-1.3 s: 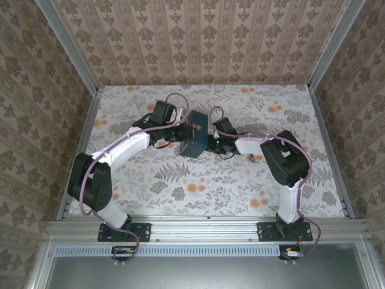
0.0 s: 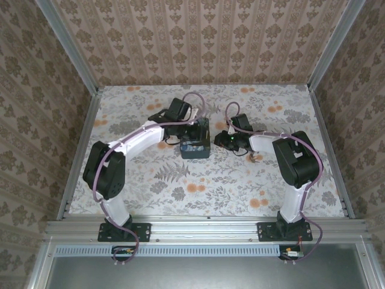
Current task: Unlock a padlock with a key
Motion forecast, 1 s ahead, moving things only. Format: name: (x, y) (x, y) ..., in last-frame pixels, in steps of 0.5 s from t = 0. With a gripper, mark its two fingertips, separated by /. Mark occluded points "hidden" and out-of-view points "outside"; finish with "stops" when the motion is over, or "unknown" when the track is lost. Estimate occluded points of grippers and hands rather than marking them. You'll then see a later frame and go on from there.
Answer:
robot's left gripper: (202, 136)/(207, 135) (140, 134)/(159, 131) (116, 141)/(137, 138)
robot's right gripper: (215, 140)/(219, 142) (233, 128)/(251, 131) (256, 139)/(276, 139)

